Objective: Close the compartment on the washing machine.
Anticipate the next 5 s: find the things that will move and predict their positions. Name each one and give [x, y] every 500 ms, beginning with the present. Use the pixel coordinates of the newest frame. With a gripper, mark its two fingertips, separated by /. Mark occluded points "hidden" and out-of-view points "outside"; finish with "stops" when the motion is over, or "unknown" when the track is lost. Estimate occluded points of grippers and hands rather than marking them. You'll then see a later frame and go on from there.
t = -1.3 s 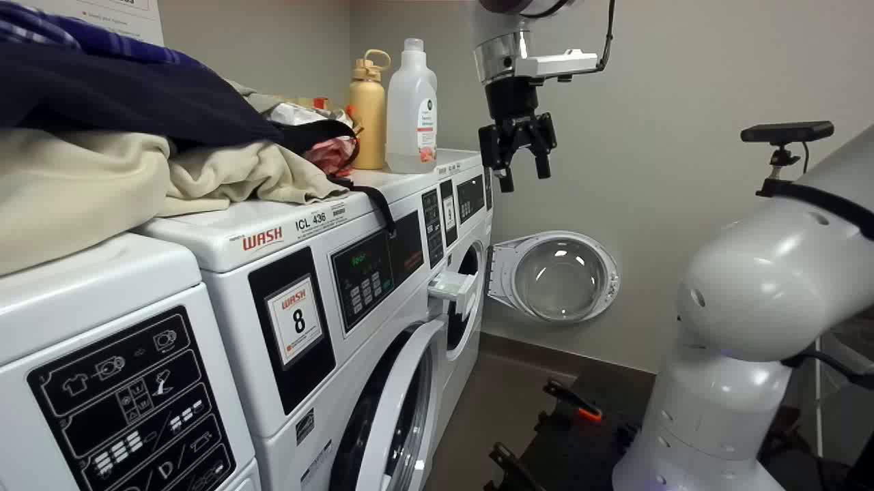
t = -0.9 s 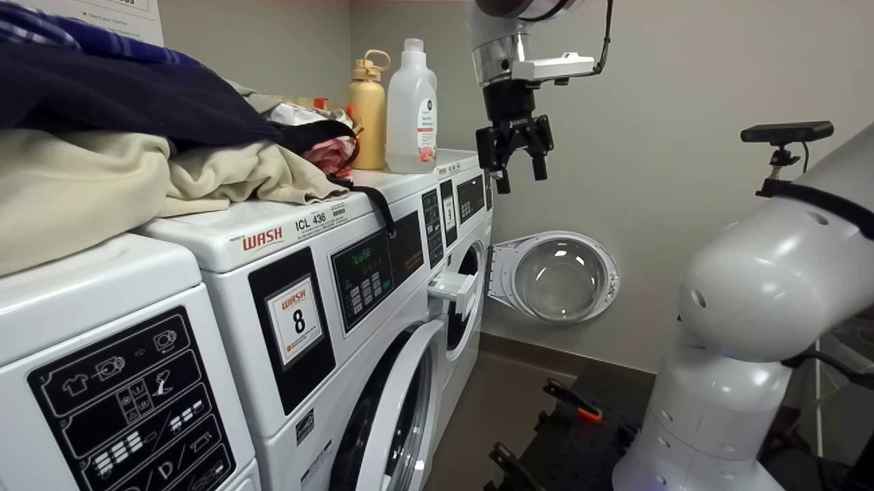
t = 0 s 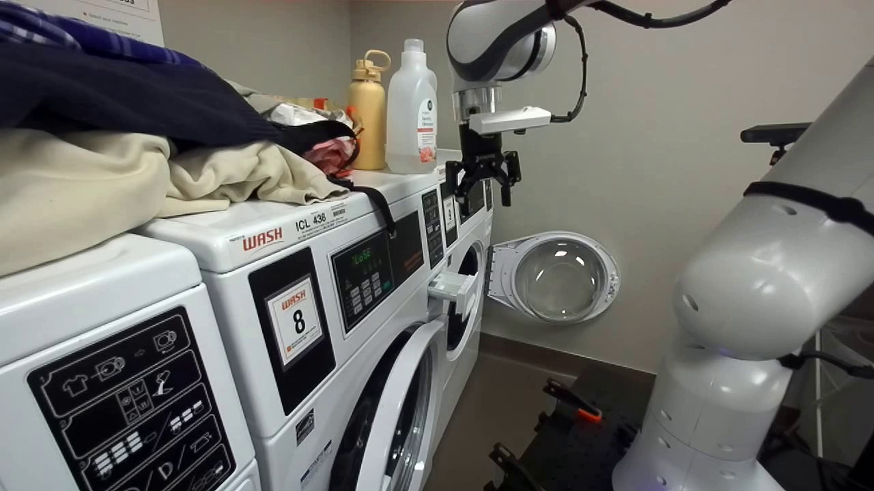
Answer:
white detergent drawer: [452, 289] [452, 289] [452, 289] [452, 289] [452, 289] [452, 289] [451, 289] [451, 289] [444, 288] [435, 287] [432, 286]
gripper: [503, 206]/[466, 215] [495, 225]/[459, 228] [502, 254]/[468, 257] [513, 261]/[479, 263] [514, 269]/[480, 272] [520, 284]/[487, 286] [527, 305]/[494, 304] [519, 314]/[488, 309] [504, 320]/[475, 313] [478, 320]/[449, 311] [473, 323]/[445, 313]

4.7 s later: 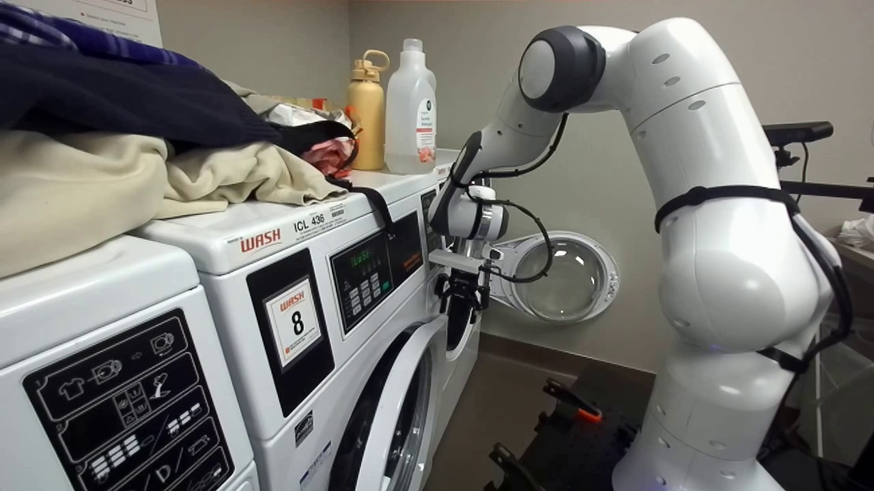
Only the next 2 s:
gripper: [473, 322]/[445, 312] [476, 319]/[448, 309] [503, 306]/[474, 300] [524, 283]/[493, 280] [542, 246]/[509, 249]

